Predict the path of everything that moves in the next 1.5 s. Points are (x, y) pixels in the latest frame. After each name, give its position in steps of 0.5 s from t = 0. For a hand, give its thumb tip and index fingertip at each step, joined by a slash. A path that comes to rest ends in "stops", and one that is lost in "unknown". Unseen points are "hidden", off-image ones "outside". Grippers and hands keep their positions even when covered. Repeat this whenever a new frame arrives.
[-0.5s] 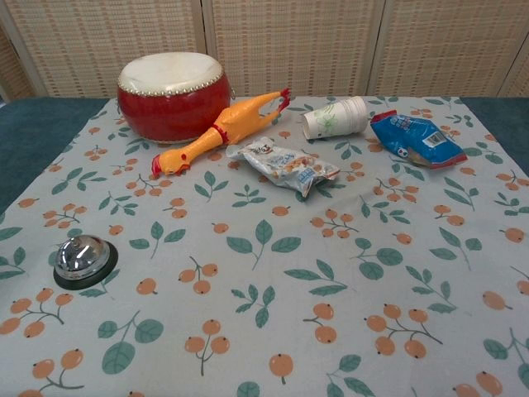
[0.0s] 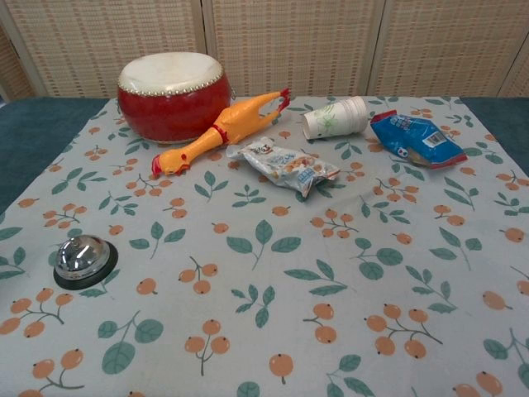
left robot hand: outside (10, 208)/(93, 169) (47, 248)/(121, 209) (67, 269)/(135, 233)

